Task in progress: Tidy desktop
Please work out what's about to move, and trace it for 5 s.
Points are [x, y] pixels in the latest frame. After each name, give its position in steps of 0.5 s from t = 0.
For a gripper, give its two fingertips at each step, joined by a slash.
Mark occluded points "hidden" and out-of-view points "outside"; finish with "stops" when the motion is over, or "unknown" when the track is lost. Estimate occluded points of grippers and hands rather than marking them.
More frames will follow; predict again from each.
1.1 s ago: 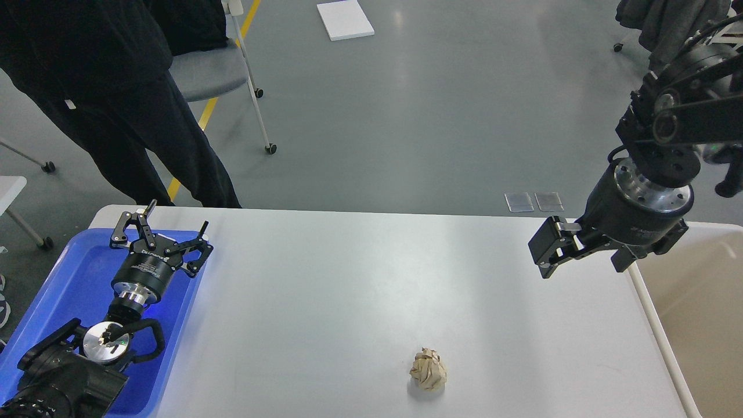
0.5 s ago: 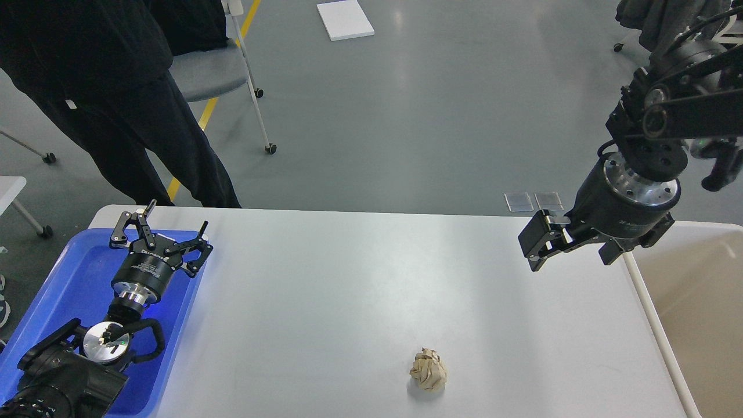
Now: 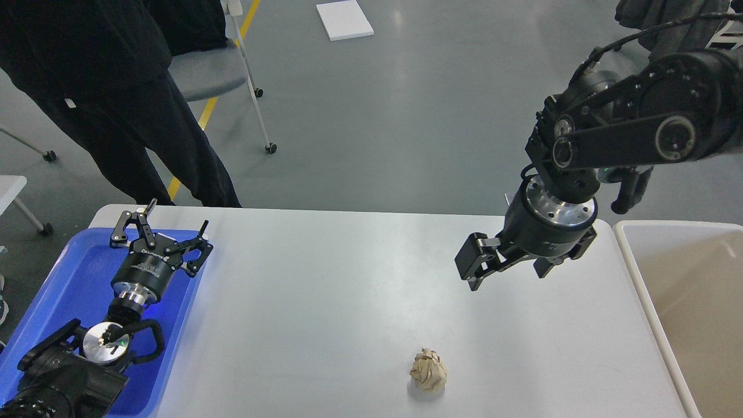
crumpled brown paper ball: [428, 369] [428, 369] [428, 369] [428, 369] [428, 369] [428, 369] [428, 370] [428, 373] [429, 375] [450, 361] [507, 299]
robot's right gripper: [457, 276]/[516, 268] [411, 290]/[465, 288] [400, 309]/[450, 312] [390, 334]/[439, 343] [398, 336]/[444, 347] [404, 342]/[448, 352] [404, 349]/[446, 359] [422, 359]/[424, 359] [423, 361]/[423, 361] [437, 349]/[437, 349] [493, 285]/[493, 285]

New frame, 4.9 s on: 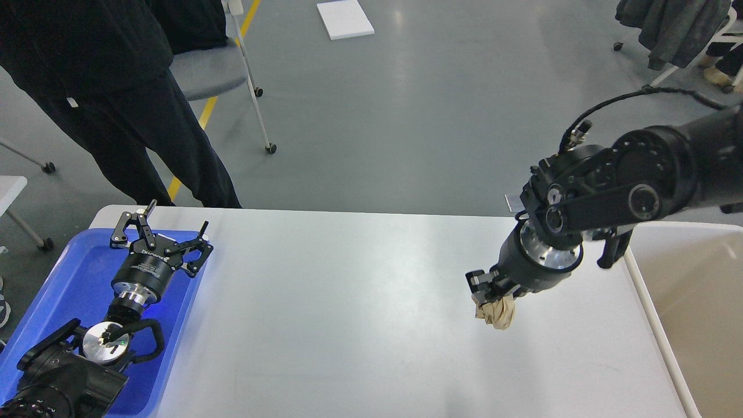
crumpled brown paper ball: [496, 309] [563, 248] [642, 183] [702, 164] [742, 231] [723, 296] hidden hidden hidden hidden hidden
robot's right gripper: [482, 296]/[482, 296] [545, 233]/[545, 233] [645, 156]/[645, 156] [726, 149]/[726, 149] outside outside outside/[734, 342] outside/[725, 324] [728, 197]/[698, 238] [648, 136]/[609, 175] [582, 143]/[542, 178]

